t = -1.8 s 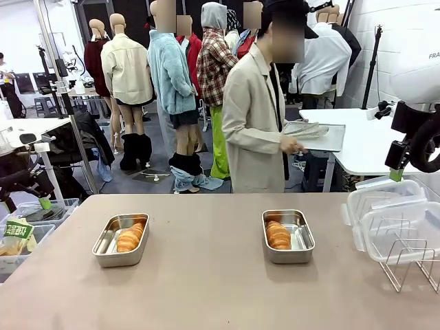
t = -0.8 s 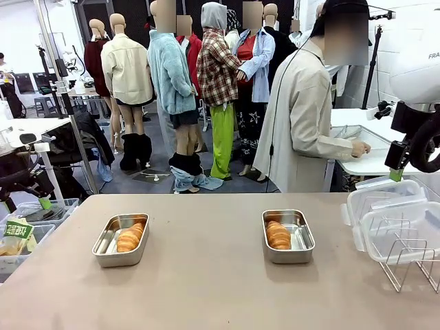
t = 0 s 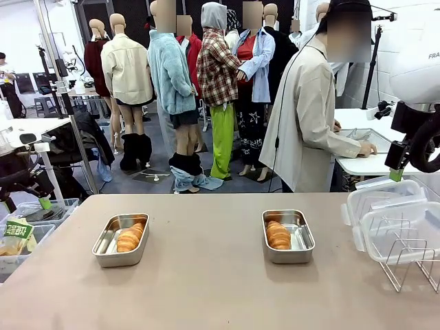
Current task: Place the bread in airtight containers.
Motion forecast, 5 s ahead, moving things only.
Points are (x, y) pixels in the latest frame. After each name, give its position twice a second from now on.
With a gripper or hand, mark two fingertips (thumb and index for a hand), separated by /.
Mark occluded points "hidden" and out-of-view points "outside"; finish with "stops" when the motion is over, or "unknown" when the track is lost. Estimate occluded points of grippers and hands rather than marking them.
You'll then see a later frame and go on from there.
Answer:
hand on the left: (373, 146)/(376, 153) (324, 162)/(324, 168) (275, 177)/(272, 183) (237, 185)/(234, 191) (209, 190)/(207, 196) outside outside outside outside outside outside
hand on the right: (339, 124)/(341, 129) outside outside outside (297, 188)/(298, 195) outside outside outside outside outside outside
robot's right gripper: (419, 167)/(394, 180) (419, 167)/(394, 180) (419, 167)/(394, 180) (419, 167)/(394, 180) (419, 167)/(394, 180) (419, 167)/(394, 180) (419, 167)/(394, 180) (419, 167)/(394, 180) (421, 166)/(401, 182) (413, 172)/(427, 195) (407, 194)/(433, 212)

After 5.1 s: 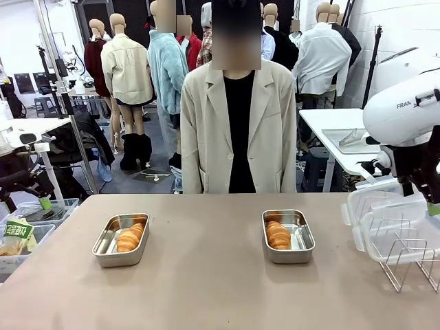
clear plastic lid: (405, 232) (405, 232) (405, 232) (405, 232) (405, 232) (406, 229) (407, 223) (405, 193) (354, 143) (307, 127) (299, 128)
hand on the right: outside outside outside outside outside outside outside outside outside (281, 153)/(277, 166) (309, 134)/(317, 135)
robot's right gripper: (408, 196)/(431, 214) (401, 195)/(418, 214) (399, 197)/(414, 217) (393, 207)/(409, 224) (399, 215)/(407, 224) (405, 219)/(407, 221) (407, 213)/(408, 215) (410, 187)/(411, 189) (369, 132)/(370, 134) (305, 117)/(306, 120) (304, 121)/(304, 123)

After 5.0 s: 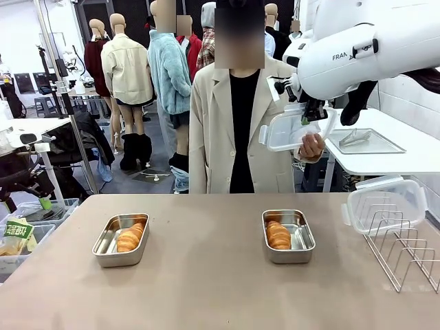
clear plastic lid: (299, 128) (302, 131) (290, 139) (274, 148) (239, 156) (231, 159) (226, 163) (241, 169) (269, 203) (286, 224) (288, 227)
hand on the left: outside outside outside (216, 183)/(212, 190) (217, 154)/(225, 163) (209, 155)/(216, 165) (202, 157)/(204, 168) (212, 159)/(217, 174) (243, 197)/(239, 208) (263, 221)/(254, 231) (266, 224)/(257, 238)
hand on the right: (309, 134)/(317, 135) (312, 136)/(319, 136) (304, 140)/(308, 142) (293, 146)/(294, 150) (259, 154)/(257, 158) (251, 154)/(247, 158) (239, 151)/(246, 156) (256, 158)/(255, 166) (287, 191)/(293, 198) (306, 213)/(318, 221) (305, 220)/(321, 231)
robot's right gripper: (304, 121)/(304, 123) (307, 123)/(308, 126) (353, 111)/(361, 126) (383, 127)/(396, 144) (389, 142)/(400, 158) stops

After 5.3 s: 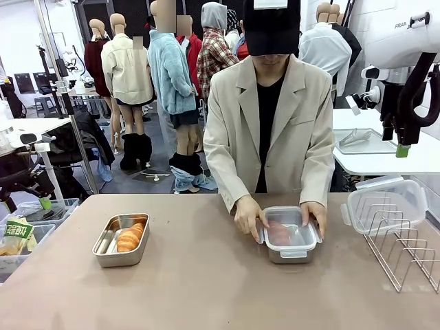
hand on the left: (267, 226)/(259, 242) (267, 228)/(261, 245) (275, 231)/(272, 251) (292, 238)/(295, 261) (289, 234)/(292, 249) (231, 191)/(229, 200) outside outside outside outside outside
hand on the right: (305, 224)/(322, 238) (305, 225)/(318, 243) (299, 220)/(307, 231) (283, 207)/(287, 213) (283, 207)/(286, 213) (281, 183)/(284, 191) outside outside outside outside outside
robot's right gripper: (387, 141)/(399, 157) (387, 141)/(399, 157) (387, 141)/(399, 157) (387, 141)/(399, 157) (387, 141)/(399, 157) (384, 145)/(395, 161) (380, 158)/(390, 171) (380, 157)/(391, 170) (379, 160)/(390, 172) (379, 178)/(389, 188) (378, 187)/(388, 198)

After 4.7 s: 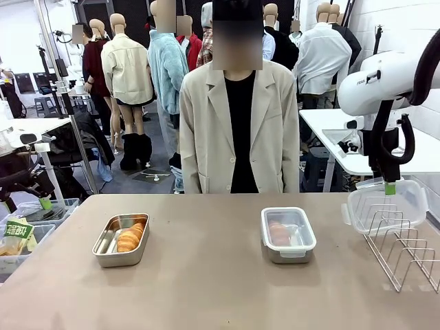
clear plastic lid: (386, 206) (386, 206) (386, 206) (385, 205) (386, 193) (361, 171) (337, 148) (317, 131) (316, 130) (315, 130) (302, 134)
hand on the right: outside outside outside outside outside outside outside (280, 175)/(281, 183) (291, 157)/(295, 162) (303, 140)/(308, 141) (297, 138)/(301, 138)
robot's right gripper: (379, 184)/(389, 194) (375, 189)/(386, 199) (377, 192)/(383, 199) (380, 195)/(381, 197) (381, 185)/(382, 186) (385, 143)/(387, 145) (343, 113)/(345, 116) (318, 123)/(320, 126) (317, 121)/(319, 123) (316, 119)/(318, 122) (333, 116)/(341, 126)

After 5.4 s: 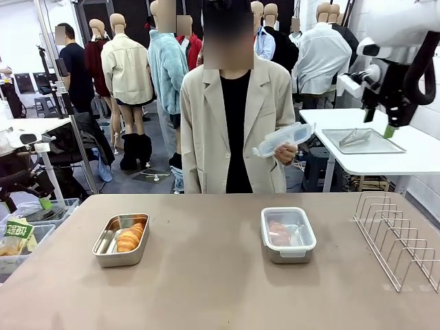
clear plastic lid: (284, 140) (263, 140) (251, 143) (247, 151) (240, 154) (216, 159) (155, 190) (142, 209) (128, 227) (125, 231) (124, 231)
hand on the left: outside outside outside (209, 179)/(207, 186) (210, 169)/(208, 177) (198, 161)/(195, 170) (144, 184)/(131, 194) (131, 202)/(115, 213) (118, 220)/(99, 232) (113, 230)/(96, 247) (111, 236)/(95, 259)
hand on the right: (283, 143)/(285, 145) (267, 142)/(264, 145) (255, 145)/(250, 149) (254, 149)/(253, 157) (255, 153)/(249, 164) (240, 160)/(227, 172) (179, 184)/(181, 194) (165, 200)/(169, 215) (151, 216)/(157, 236) (141, 225)/(145, 247) (133, 230)/(135, 254)
robot's right gripper: (369, 125)/(386, 139) (381, 140)/(400, 151) stops

